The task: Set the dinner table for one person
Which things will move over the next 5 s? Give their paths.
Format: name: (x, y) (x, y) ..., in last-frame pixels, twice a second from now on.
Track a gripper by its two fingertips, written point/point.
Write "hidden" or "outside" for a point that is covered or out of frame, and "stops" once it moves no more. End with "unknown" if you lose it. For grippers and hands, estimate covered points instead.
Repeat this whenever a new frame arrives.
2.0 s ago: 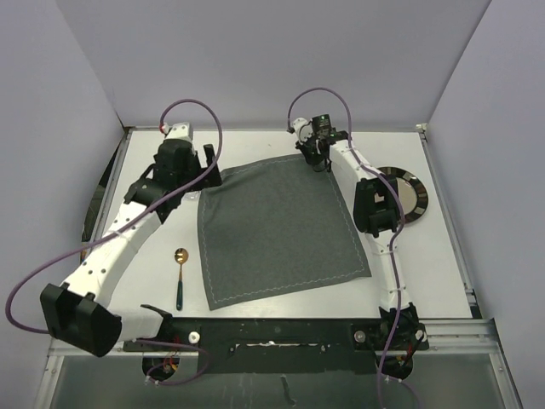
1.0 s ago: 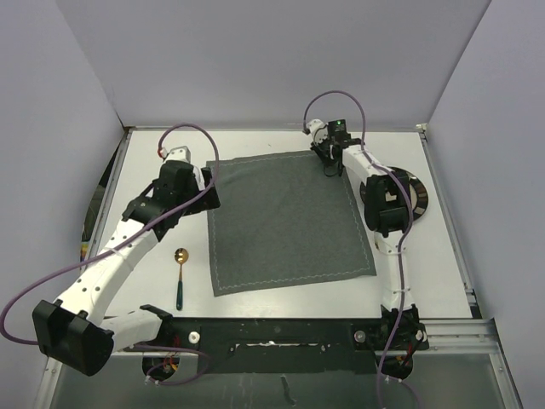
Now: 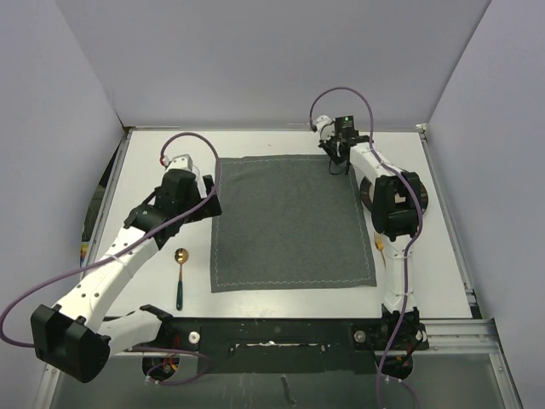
robot's left gripper: (187, 211)/(218, 204) (183, 244)/(208, 233) (228, 169)/(228, 169) (221, 185)/(221, 185) (218, 267)/(224, 265) (209, 288)/(215, 285) (218, 283)/(223, 282) (213, 284)/(218, 282) (210, 283)/(212, 282) (224, 275)/(225, 274) (223, 278)/(224, 277)
robot's right gripper: (334, 157)/(336, 156) (340, 165)/(341, 164) (350, 155)/(351, 154) (350, 166)/(351, 165) (345, 169)/(346, 168) (347, 169)/(348, 168) (347, 171)/(348, 170) (347, 174)/(349, 173) stops

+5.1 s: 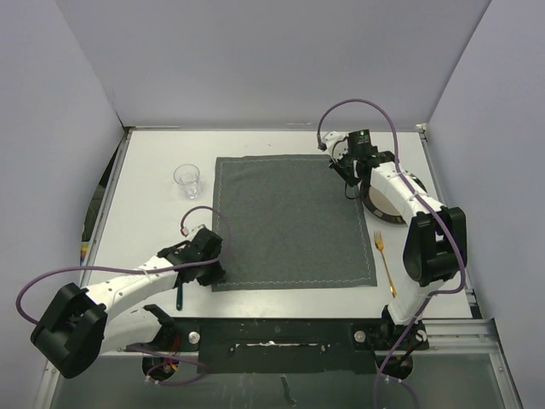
robot's left gripper: (222, 278)/(223, 277) (219, 277)/(220, 277) (208, 275)/(234, 263) (199, 271)/(227, 260) (189, 241)/(221, 234) (173, 234)/(206, 227) (176, 237)/(209, 230) (178, 241)/(211, 235) (179, 246)/(212, 240) stops
robot's right gripper: (347, 178)/(348, 177) (347, 182)/(349, 181) (348, 182)/(349, 180) (353, 180)/(354, 179) (346, 195)/(347, 194) (335, 163)/(336, 162) (340, 171)/(341, 170) (339, 169)/(341, 168) (339, 173)/(341, 172) (338, 171)/(339, 170) (334, 166)/(335, 165)

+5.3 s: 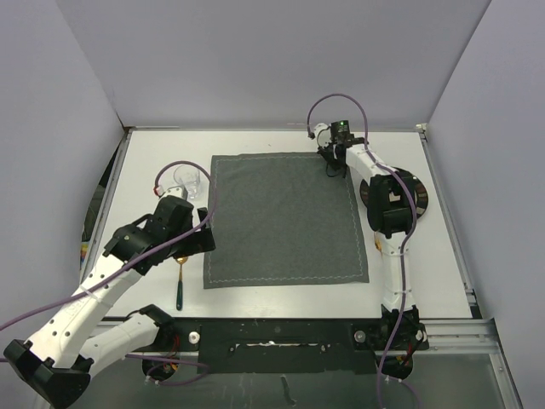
robot's right gripper: (334, 166)/(335, 165) (337, 171)/(338, 170) (337, 172)/(338, 171) (337, 171)/(338, 170) (337, 169)/(338, 168) (337, 168)/(338, 166) (340, 181)/(345, 176) (346, 168)/(348, 167) (338, 177)/(340, 176) (337, 174)/(338, 173) (336, 173)/(337, 172)

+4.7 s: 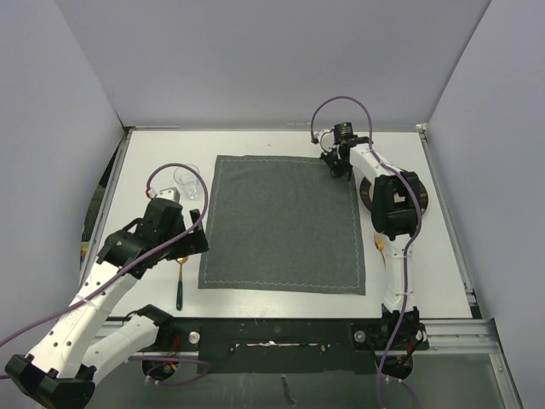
robot's left gripper: (174, 250)/(206, 243) (174, 251)/(207, 244) (175, 249)/(208, 243) (175, 249)/(207, 243) (176, 248)/(208, 241) (177, 249)/(209, 242) (175, 249)/(208, 242) (179, 258)/(209, 249) (193, 241)/(222, 233) (195, 223)/(225, 217) (197, 225)/(226, 217)
robot's right gripper: (336, 175)/(338, 174) (336, 172)/(337, 172) (337, 171)/(338, 170) (336, 166)/(337, 165) (336, 166)/(337, 165) (336, 171)/(340, 167) (345, 156)/(348, 154) (414, 177)/(416, 176) (422, 203)/(451, 211) (414, 201)/(430, 210) (417, 203)/(434, 212)

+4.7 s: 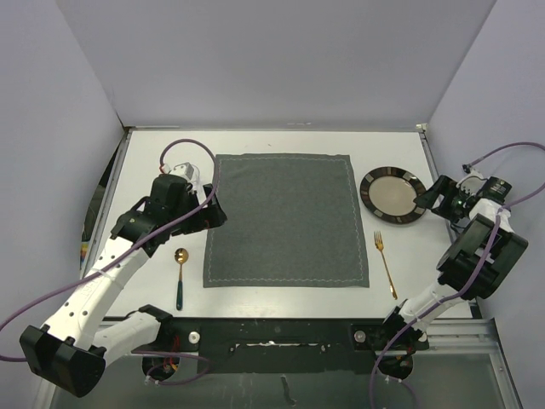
dark-rimmed plate: (393, 195) (393, 195) (393, 195) (393, 195) (389, 193) (385, 193) (387, 192) (390, 188) (382, 188) (381, 191) (383, 170)
robot's left gripper: (196, 224)/(225, 217) (197, 225)/(226, 217) (197, 228)/(226, 219) (198, 227)/(227, 218) (200, 226)/(228, 217) (202, 226)/(230, 218) (206, 224)/(224, 220) (212, 220)/(213, 220) (210, 226)/(211, 226) (233, 209)/(234, 209) (242, 193)/(243, 193)
robot's right gripper: (415, 200)/(432, 210) (414, 209)/(431, 217) (412, 212)/(426, 218) (411, 208)/(420, 213) (413, 208)/(417, 210) (412, 205)/(413, 206) (416, 201)/(418, 202) (417, 173)/(419, 172) (407, 170)/(410, 170) (408, 175)/(411, 175) (407, 160)/(409, 160)

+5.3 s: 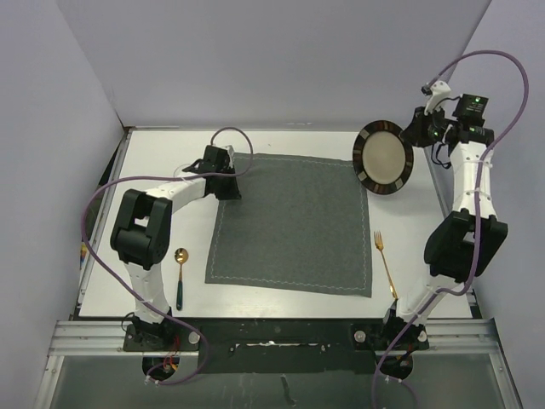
dark-rimmed plate: (383, 158) (314, 186) (303, 203) (287, 221) (286, 222) (282, 224) (284, 216) (285, 210) stops
robot's left gripper: (239, 197)/(240, 197) (238, 207)/(239, 207) (237, 203)/(237, 203) (236, 204)/(237, 204) (240, 207)/(241, 207) (242, 201)/(243, 200) (257, 210)/(258, 210) (254, 211)/(255, 211) (238, 215)/(238, 215) (219, 240)/(219, 240) (220, 240)/(221, 240)
robot's right gripper: (400, 135)/(403, 134) (323, 159)/(324, 158) (306, 176)/(308, 174) (294, 193)/(296, 191) (294, 191)/(296, 189) (292, 192)/(293, 190) (298, 184)/(299, 182) (297, 186)/(305, 176) (322, 162)/(323, 161) (337, 189)/(338, 188) (337, 189)/(338, 188)

